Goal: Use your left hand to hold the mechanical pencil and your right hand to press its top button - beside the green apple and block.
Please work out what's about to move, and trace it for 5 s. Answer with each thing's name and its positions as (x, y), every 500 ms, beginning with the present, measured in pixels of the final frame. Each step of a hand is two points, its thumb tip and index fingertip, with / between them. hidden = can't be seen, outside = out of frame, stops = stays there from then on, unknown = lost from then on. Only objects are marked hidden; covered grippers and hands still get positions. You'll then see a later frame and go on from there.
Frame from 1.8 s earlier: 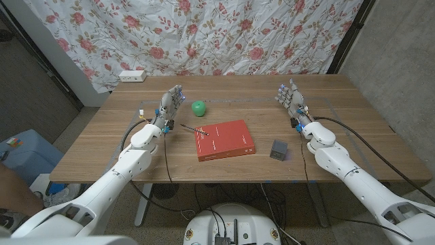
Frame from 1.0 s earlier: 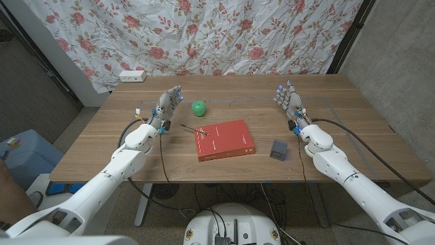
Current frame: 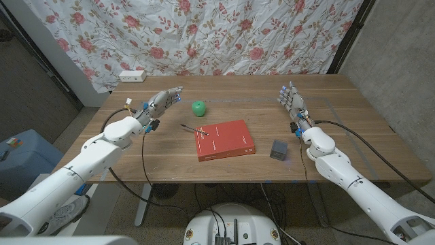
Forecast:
left robot hand: (183, 88)/(181, 91) (185, 96)/(184, 93) (186, 104)/(187, 96) (186, 111)/(188, 100) (181, 114)/(186, 103) (179, 118)/(185, 105) (179, 122)/(186, 108) (182, 124)/(188, 111) (184, 127)/(191, 115) (186, 130)/(193, 120) (185, 131)/(193, 124)
right robot hand: (291, 82)/(283, 87) (293, 83)/(285, 87) (294, 83)/(286, 88) (294, 83)/(287, 88) (293, 83)/(286, 88) (293, 82)/(285, 88) (294, 82)/(287, 88) (295, 84)/(287, 90) (296, 85)/(288, 91) stops

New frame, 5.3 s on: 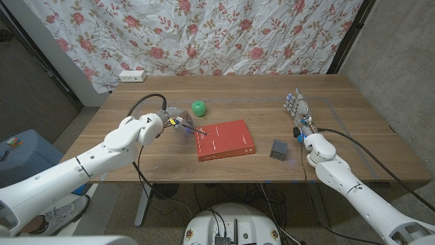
robot's left hand: (191, 129) (191, 129) (191, 129) (191, 129) (190, 129) (190, 128) (190, 128) (188, 128) (187, 126) (185, 125) (185, 123)

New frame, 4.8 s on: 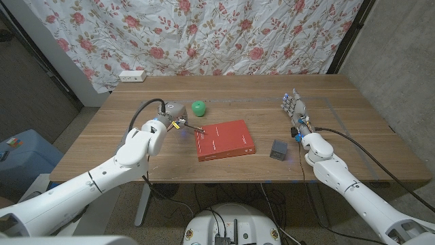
mechanical pencil: (191, 127) (192, 123) (195, 120) (200, 116) (204, 112) (208, 110) (212, 107) (217, 105) (221, 104) (225, 103) (228, 102)
left robot hand: (183, 124)/(186, 124) (184, 122)/(186, 120) (186, 120)/(189, 118) (191, 117)/(193, 114) (196, 114)/(198, 111) (201, 112)/(202, 109) (205, 110)/(206, 107) (209, 109)/(210, 106) (214, 109)/(214, 105) (218, 109)/(217, 104) (222, 109)/(221, 104)
right robot hand: (294, 88)/(286, 95) (294, 87)/(286, 93) (294, 85)/(286, 90) (294, 82)/(286, 86) (291, 80)/(284, 81) (284, 78)/(280, 76) (276, 78)/(276, 72) (272, 82)/(273, 73) (269, 87)/(269, 73) (265, 91)/(265, 75) (261, 94)/(259, 77)

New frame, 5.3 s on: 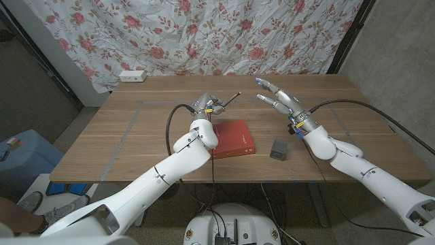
right robot hand: (258, 95)/(256, 78) (251, 97)/(249, 80) (248, 99)/(246, 82) (245, 101)/(243, 84) (244, 102)/(241, 86) (243, 104)/(240, 88) stops

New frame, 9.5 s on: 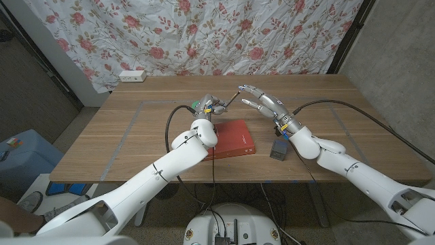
right robot hand: (242, 100)/(239, 87) (242, 100)/(238, 88) (241, 101)/(237, 88) (240, 102)/(236, 88) (239, 102)/(236, 88) (239, 102)/(235, 88) (239, 102)/(236, 88) (240, 100)/(237, 87) (244, 96)/(240, 84) (247, 91)/(243, 80) (251, 86)/(248, 76)

